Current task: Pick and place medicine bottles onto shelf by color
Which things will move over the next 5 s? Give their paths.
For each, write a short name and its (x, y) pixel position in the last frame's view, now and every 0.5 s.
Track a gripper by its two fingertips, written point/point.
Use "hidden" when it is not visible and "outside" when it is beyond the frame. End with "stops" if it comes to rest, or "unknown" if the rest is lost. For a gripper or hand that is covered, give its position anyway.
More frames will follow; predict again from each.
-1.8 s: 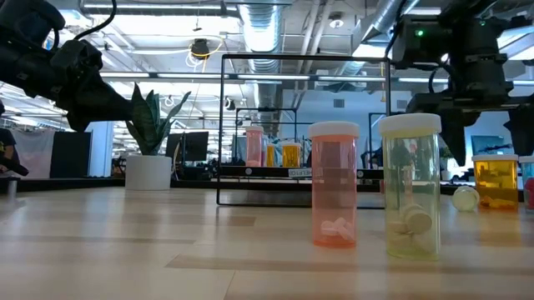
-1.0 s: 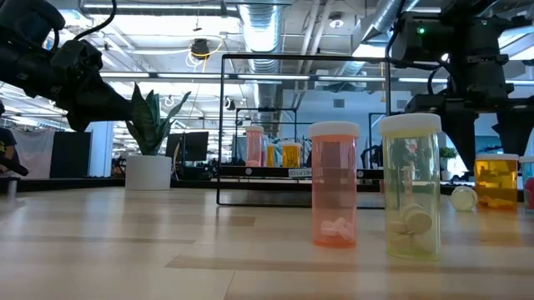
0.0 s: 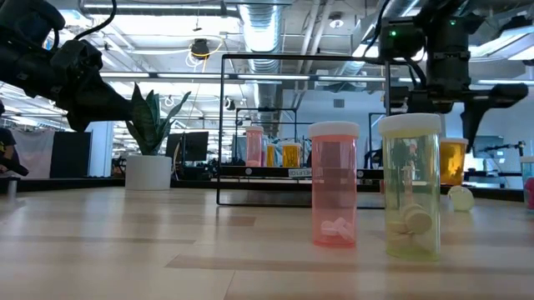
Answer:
amber pill bottle with white cap: (449, 162) (409, 153) (370, 144) (345, 142) (332, 142) (325, 141) (322, 143) (320, 148) stops
robot's right gripper: (429, 149)/(462, 151) (395, 138)/(423, 138) (356, 133)/(376, 134) (337, 139)/(352, 141) (330, 139)/(340, 140) (322, 139)/(327, 138) (321, 142)/(322, 141) (317, 143)/(318, 143) (319, 148)/(320, 147) stops

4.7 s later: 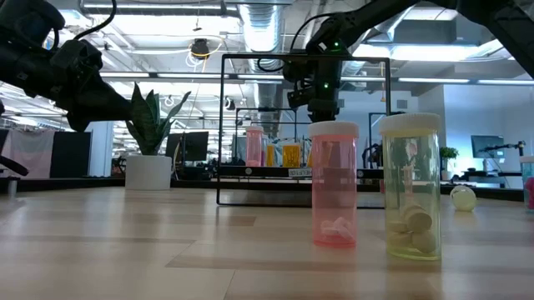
robot's right gripper: (317, 148)/(318, 147) (318, 148)/(318, 148) (318, 148)/(318, 148) (318, 148)/(317, 148) (317, 158)/(317, 158) (318, 161)/(318, 160) (312, 160)/(312, 159) (310, 158)/(309, 158) (310, 158)/(309, 158) (310, 158)/(312, 158) (310, 143)/(318, 145)

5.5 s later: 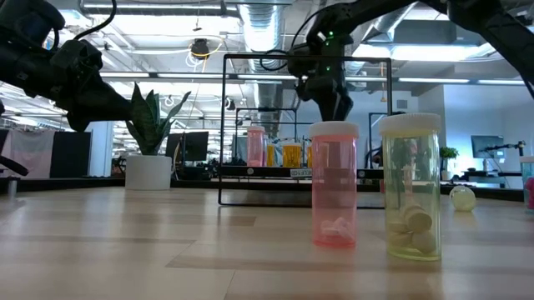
small pale yellow pill bottle: (463, 198) (463, 198) (463, 198) (463, 198) (463, 198) (463, 198) (463, 198) (463, 198) (463, 198) (466, 198) (447, 195)
robot's right gripper: (331, 130)/(339, 135) (364, 105)/(379, 110) (403, 131)/(442, 131) (400, 148)/(445, 148) (420, 163)/(469, 164) (426, 182)/(479, 184) (433, 188)/(488, 190) (428, 203)/(483, 209) (430, 204)/(483, 211) (446, 207)/(473, 210) (433, 200)/(461, 204)

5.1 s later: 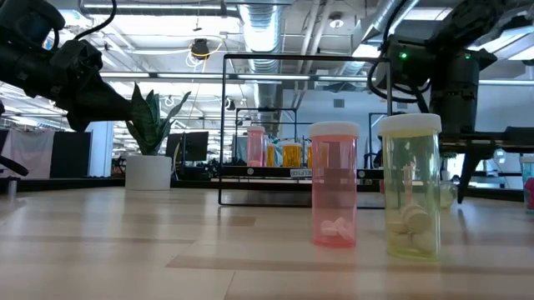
small pale yellow pill bottle: (443, 194) (421, 167) (390, 143) (354, 133) (333, 140) (323, 149) (316, 152) (316, 151) (308, 153) (307, 155) (311, 157)
robot's right gripper: (429, 198)/(455, 201) (412, 168)/(429, 170) (378, 140)/(391, 143) (346, 124)/(357, 127) (323, 128)/(334, 130) (313, 137)/(324, 139) (306, 139)/(317, 140) (304, 138)/(314, 140) (294, 142)/(306, 144) (295, 141)/(306, 143) (298, 146)/(311, 147)

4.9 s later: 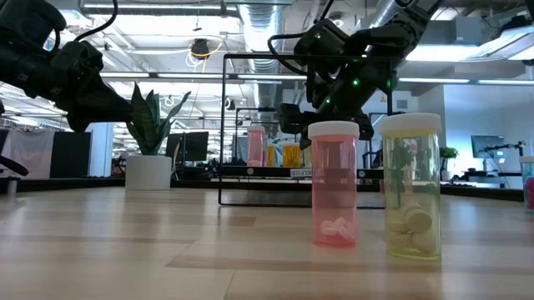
robot's right gripper: (299, 146)/(312, 147) (299, 148)/(311, 149) (300, 148)/(312, 149) (297, 148)/(314, 149) (295, 145)/(316, 147) (303, 137)/(323, 144) (306, 135)/(328, 144) (314, 128)/(339, 133) (306, 141)/(331, 144) (300, 139)/(324, 144) (301, 145)/(325, 150)

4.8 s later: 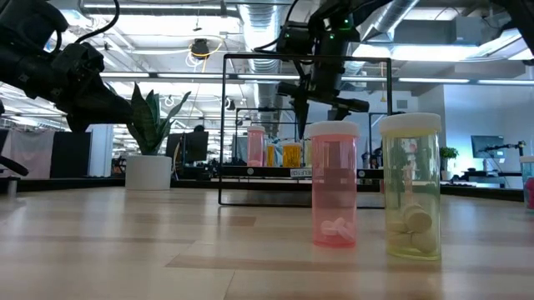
small pale yellow pill bottle: (312, 157) (312, 157) (312, 157) (312, 157) (312, 157) (309, 156) (303, 155) (297, 155) stops
robot's right gripper: (299, 139)/(323, 144) (300, 146)/(323, 151) (298, 156)/(318, 160) (299, 156)/(317, 159) (298, 155)/(314, 158) (293, 153)/(308, 157) (286, 150)/(300, 154) (282, 148)/(296, 152) (280, 149)/(293, 153) (280, 153)/(293, 157) (279, 153)/(294, 157)

